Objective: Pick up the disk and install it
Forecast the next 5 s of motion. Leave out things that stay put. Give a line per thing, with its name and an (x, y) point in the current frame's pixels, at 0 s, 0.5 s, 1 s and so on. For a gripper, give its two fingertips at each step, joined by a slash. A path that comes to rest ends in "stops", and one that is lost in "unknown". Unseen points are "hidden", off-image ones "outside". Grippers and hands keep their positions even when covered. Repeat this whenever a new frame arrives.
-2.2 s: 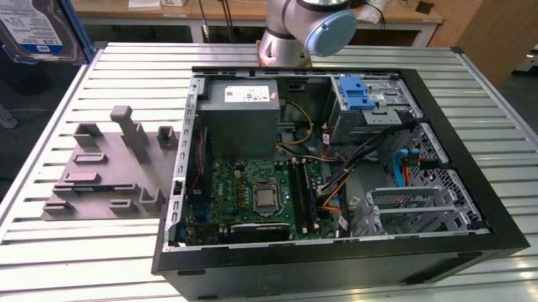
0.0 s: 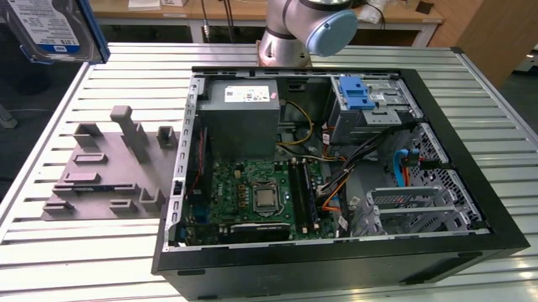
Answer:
hard disk in blue caddy: (51, 17) (54, 17) (57, 17) (59, 17) (60, 17) (62, 17) (63, 17) (65, 17) (67, 17) (70, 17) (73, 17)

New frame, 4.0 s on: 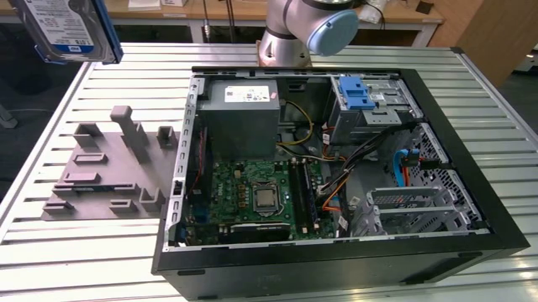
hard disk in blue caddy: (67, 17) (70, 17) (73, 17) (76, 17) (78, 17) (80, 17) (83, 17) (85, 17) (87, 17) (91, 17) (94, 17)

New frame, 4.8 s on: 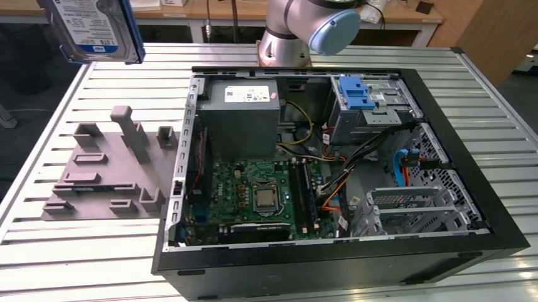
hard disk in blue caddy: (92, 17) (95, 17) (98, 17) (101, 17) (104, 17) (106, 17) (109, 17) (112, 17) (114, 17) (117, 17) (121, 17)

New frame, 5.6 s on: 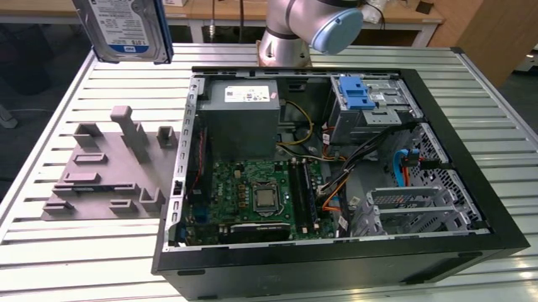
hard disk in blue caddy: (124, 17) (128, 17) (132, 17) (137, 17) (143, 17) (148, 18) (151, 19) (149, 23) (148, 28) (152, 32) (163, 34)
gripper: outside outside outside outside outside outside outside outside outside/(105, 1) outside/(109, 6) outside/(124, 8)

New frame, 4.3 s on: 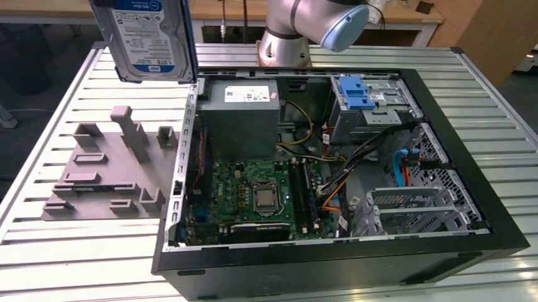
hard disk in blue caddy: (148, 31) (159, 33) (166, 36) (168, 38) (169, 41) (174, 45) (180, 50) (189, 54) (207, 56) (226, 57) (245, 58)
gripper: outside/(106, 4) outside/(118, 7) outside/(127, 11) (135, 4)/(129, 15) (137, 6)/(131, 18) (136, 12)/(129, 25) (139, 18)/(133, 31) (155, 21)/(150, 35) (175, 24)/(170, 38) (195, 26)/(192, 40) (216, 29)/(214, 43)

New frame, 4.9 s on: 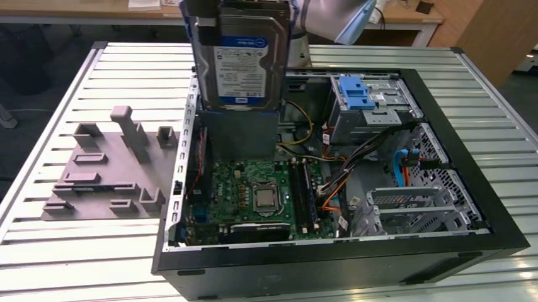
hard disk in blue caddy: (241, 58) (260, 60) (274, 63) (283, 66) (291, 70) (298, 74) stops
gripper: (212, 29)/(209, 42) (232, 31)/(231, 45) (250, 34)/(250, 48) (253, 38)/(253, 52) (261, 44)/(261, 58) (268, 46)/(269, 60) stops

